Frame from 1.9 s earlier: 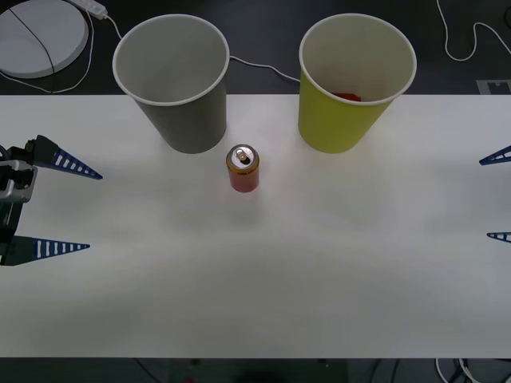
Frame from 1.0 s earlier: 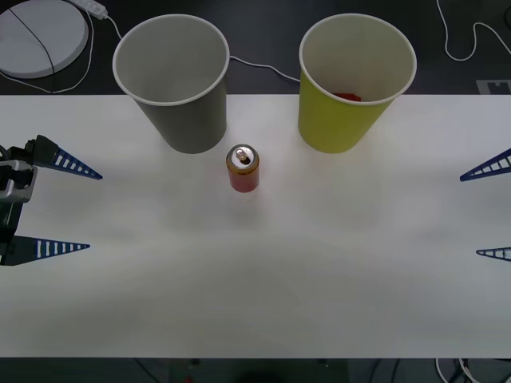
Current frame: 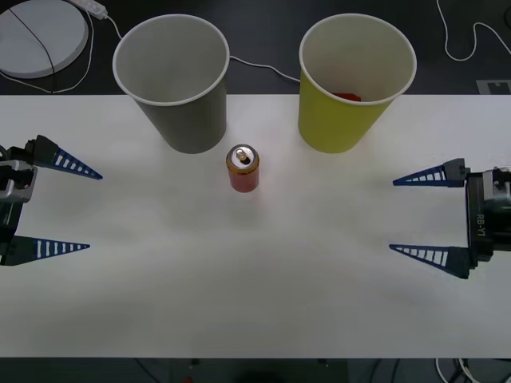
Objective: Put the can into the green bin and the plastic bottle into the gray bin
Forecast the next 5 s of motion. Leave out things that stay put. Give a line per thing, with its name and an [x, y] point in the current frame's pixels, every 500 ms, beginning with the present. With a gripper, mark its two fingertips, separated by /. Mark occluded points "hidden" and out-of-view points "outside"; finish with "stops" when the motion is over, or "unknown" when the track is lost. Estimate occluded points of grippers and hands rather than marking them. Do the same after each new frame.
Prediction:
robot's right gripper: [393, 245]/[395, 186] [365, 242]/[374, 188] [324, 230]/[346, 186] [294, 219]/[322, 181] [275, 208]/[307, 174] [255, 202]/[286, 168] [239, 197]/[271, 164] [226, 188]/[258, 157] [221, 186]/[252, 154] [229, 174]/[239, 164] [232, 172]/[239, 165]

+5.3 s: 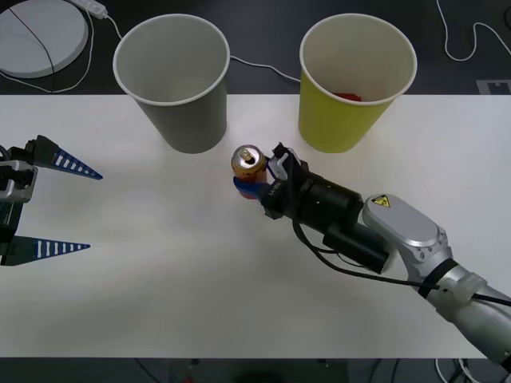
red and gold soda can: [249, 172] [269, 187] [298, 193] [338, 191] [389, 173] [443, 153] [438, 101] [427, 48] [395, 28] [374, 33] [349, 88]
robot's right gripper: [239, 175]/[245, 167] [257, 192]/[263, 182] [287, 199]/[291, 189] [326, 198]/[331, 188] [380, 188]/[385, 177] [426, 163]/[430, 152] [435, 113]/[440, 103] [408, 57]/[414, 50] [377, 36]/[385, 29] [366, 29]/[376, 19] [362, 42]/[393, 8]

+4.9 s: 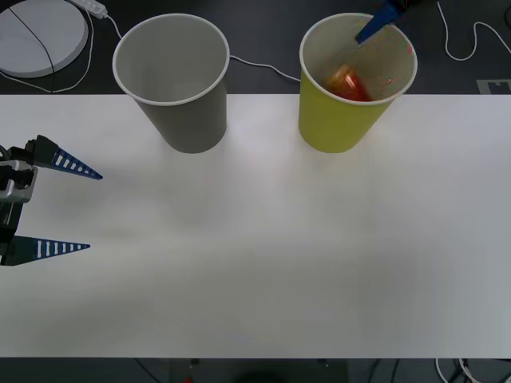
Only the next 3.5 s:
robot's right gripper: [359, 39]/[388, 9] [382, 43]/[407, 8] [407, 69]/[422, 25] [434, 122]/[437, 65] [457, 184]/[445, 117] [446, 213]/[434, 145] [449, 236]/[437, 169] [443, 243]/[432, 175]

